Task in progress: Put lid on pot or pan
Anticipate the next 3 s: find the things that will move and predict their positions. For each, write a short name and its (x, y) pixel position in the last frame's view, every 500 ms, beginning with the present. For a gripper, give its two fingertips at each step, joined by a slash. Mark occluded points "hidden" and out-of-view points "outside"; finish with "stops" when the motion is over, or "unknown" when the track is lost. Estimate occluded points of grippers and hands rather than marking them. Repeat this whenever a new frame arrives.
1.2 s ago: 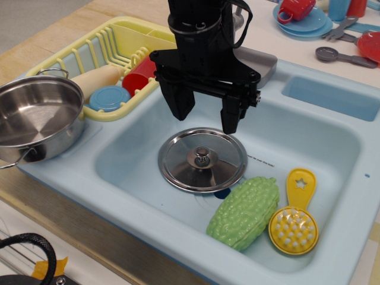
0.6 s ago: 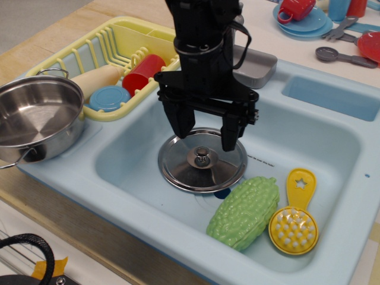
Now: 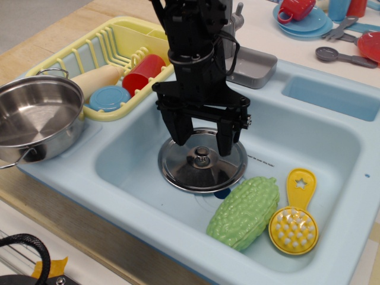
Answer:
round metal lid: (202, 160) (203, 159) (205, 155) (207, 151) (194, 117) (131, 84) (65, 75)
black gripper: (182, 145)/(225, 156) (182, 153)/(221, 162) (189, 152)/(218, 159) (196, 151)/(214, 156) (182, 118)/(201, 122) (121, 86)/(140, 87) (57, 80)/(75, 77)

